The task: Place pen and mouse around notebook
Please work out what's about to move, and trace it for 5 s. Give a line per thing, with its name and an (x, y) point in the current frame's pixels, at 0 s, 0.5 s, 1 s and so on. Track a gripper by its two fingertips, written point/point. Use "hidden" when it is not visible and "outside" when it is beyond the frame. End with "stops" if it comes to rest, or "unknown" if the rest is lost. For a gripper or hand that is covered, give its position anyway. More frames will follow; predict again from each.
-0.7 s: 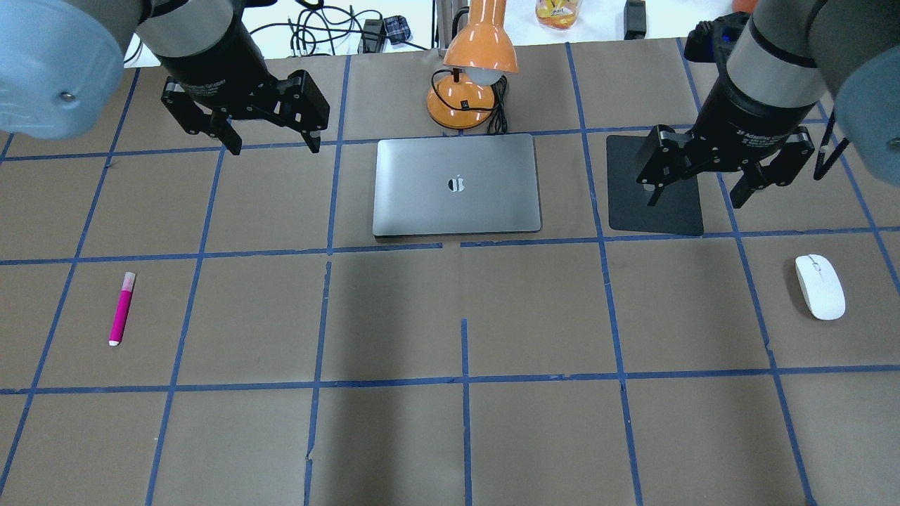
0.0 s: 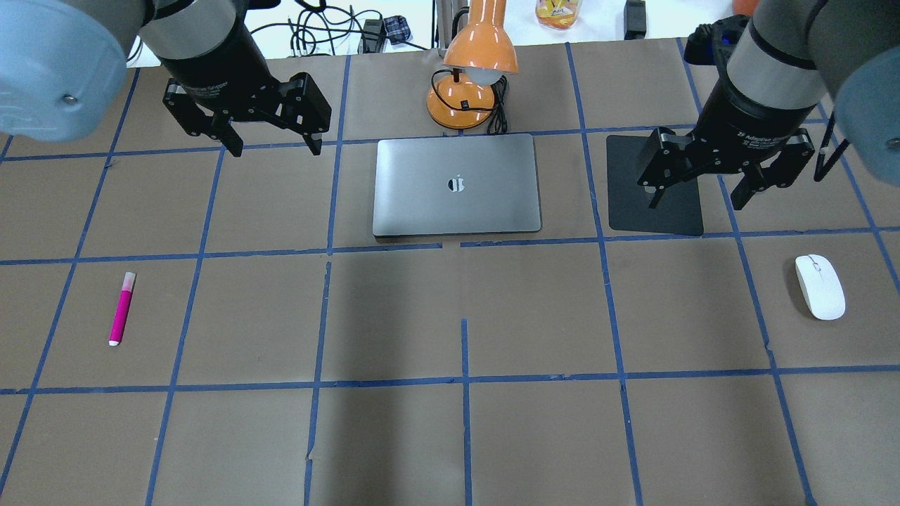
pink pen: (122, 309) (122, 309) (122, 309) (122, 309) (122, 309) (122, 309) (122, 310) (121, 312) (152, 304) (240, 287) (358, 289)
robot's left gripper: (244, 151)/(316, 149) (219, 149)/(290, 145) (140, 171)/(208, 163) (79, 220)/(136, 216) (67, 272)/(117, 274) (94, 300)/(138, 300) (106, 303)/(137, 302) (122, 305)/(130, 305) (150, 301)/(159, 298) (235, 286)/(244, 280) (352, 291)/(359, 283)
robot's right gripper: (652, 203)/(730, 205) (671, 198)/(750, 201) (769, 189)/(850, 200) (830, 215)/outside (832, 245)/(894, 247) (810, 262)/(866, 262) (800, 270)/(853, 270) (794, 277)/(846, 278) (790, 281)/(842, 281) (795, 282)/(833, 283) (801, 279)/(834, 279)

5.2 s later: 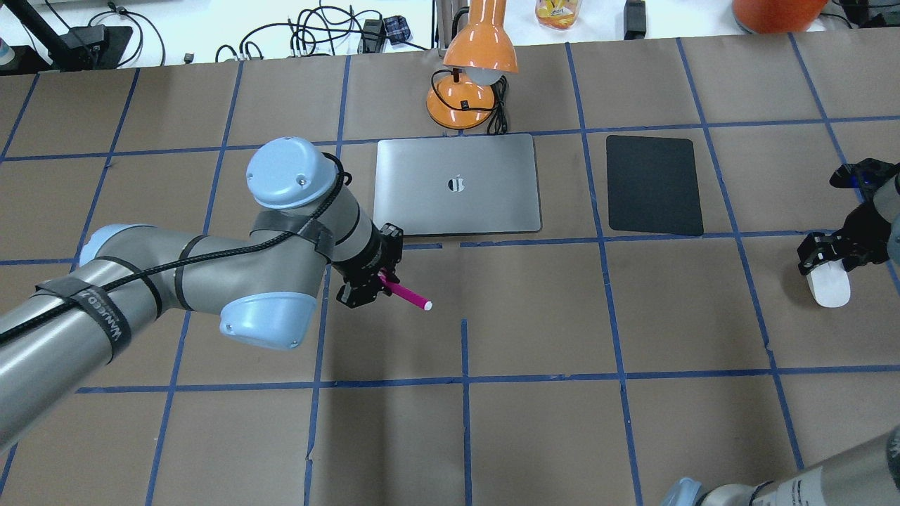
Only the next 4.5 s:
pink pen: (397, 288) (438, 297) (452, 311) (460, 301) stops
white computer mouse: (827, 275) (809, 232) (736, 186) (670, 169) (658, 175) stops
robot's left gripper: (387, 291)/(393, 282) (434, 301)/(436, 292) (444, 315)/(446, 306) (452, 306)/(455, 293) (440, 301)/(456, 257) (375, 274)/(423, 245) (291, 230)/(356, 219) (254, 193)/(326, 184) (254, 170)/(326, 161) (253, 169)/(325, 160)
robot's right gripper: (805, 269)/(839, 269) (789, 225)/(824, 224) (714, 180)/(748, 180) (652, 164)/(684, 166) (639, 170)/(671, 172) (633, 164)/(682, 166) (644, 163)/(702, 164) (664, 180)/(740, 179) (664, 190)/(742, 190) (661, 193)/(739, 193)

